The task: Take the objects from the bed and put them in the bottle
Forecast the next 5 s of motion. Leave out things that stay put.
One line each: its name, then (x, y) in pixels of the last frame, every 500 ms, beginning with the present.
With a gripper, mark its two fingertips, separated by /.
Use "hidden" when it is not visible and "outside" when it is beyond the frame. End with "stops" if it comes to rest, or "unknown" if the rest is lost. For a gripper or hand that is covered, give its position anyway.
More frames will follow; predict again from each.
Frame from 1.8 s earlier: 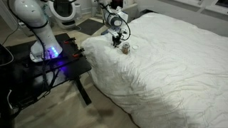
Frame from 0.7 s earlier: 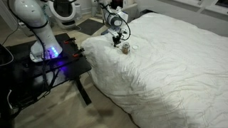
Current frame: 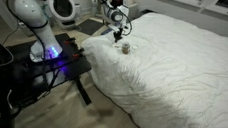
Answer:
small brown piece: (118, 47) (118, 47) (118, 47) (118, 47) (118, 47) (118, 47) (118, 47) (118, 47) (118, 46) (118, 41) (118, 38)
gripper: (116, 43)/(116, 42) (117, 44)/(114, 41) (117, 45)/(113, 41) (116, 46)/(112, 42) (117, 47)/(113, 43) (116, 47)/(114, 46) (116, 48)/(115, 47) (116, 48)/(115, 47) (117, 46)/(117, 46) (118, 41)/(118, 41) (117, 37)/(117, 37)

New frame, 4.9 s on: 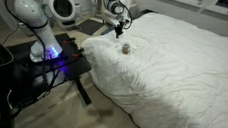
small brown piece: (118, 38) (118, 36) (121, 38) (122, 40) (125, 41) (126, 42) (126, 43) (126, 45) (126, 48) stops
gripper: (117, 38)/(117, 38) (117, 35)/(117, 35) (120, 37)/(120, 37) (121, 40)/(121, 40) (124, 41)/(124, 41) (125, 41)/(125, 41) (125, 42)/(125, 42) (126, 44)/(125, 42) (128, 42)/(124, 38) (123, 38)/(118, 34) (118, 40)/(113, 35)

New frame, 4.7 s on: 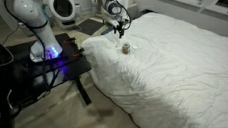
gripper: (120, 38)/(115, 34) (117, 41)/(112, 36) (117, 43)/(112, 38) (118, 45)/(113, 41) (120, 46)/(115, 42) (120, 46)/(115, 43) (119, 47)/(115, 43) (119, 48)/(115, 44) (119, 49)/(115, 46) stops

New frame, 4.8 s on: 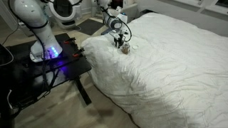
small brown piece: (116, 47) (117, 47) (117, 47) (117, 46) (117, 43) (117, 39) (119, 39) (122, 40) (125, 42) (126, 42) (126, 45)
gripper: (119, 48)/(116, 46) (118, 47)/(117, 47) (118, 47)/(117, 47) (118, 46)/(118, 46) (117, 41)/(117, 41) (117, 38)/(117, 38) (120, 39)/(120, 38) (123, 41)/(122, 40) (126, 41)/(125, 41) (127, 42)/(127, 42) (127, 43)/(126, 43)

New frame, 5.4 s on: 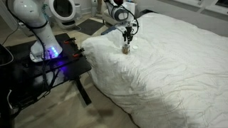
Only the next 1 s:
gripper: (129, 44)/(125, 41) (129, 44)/(124, 40) (128, 38)/(123, 35)

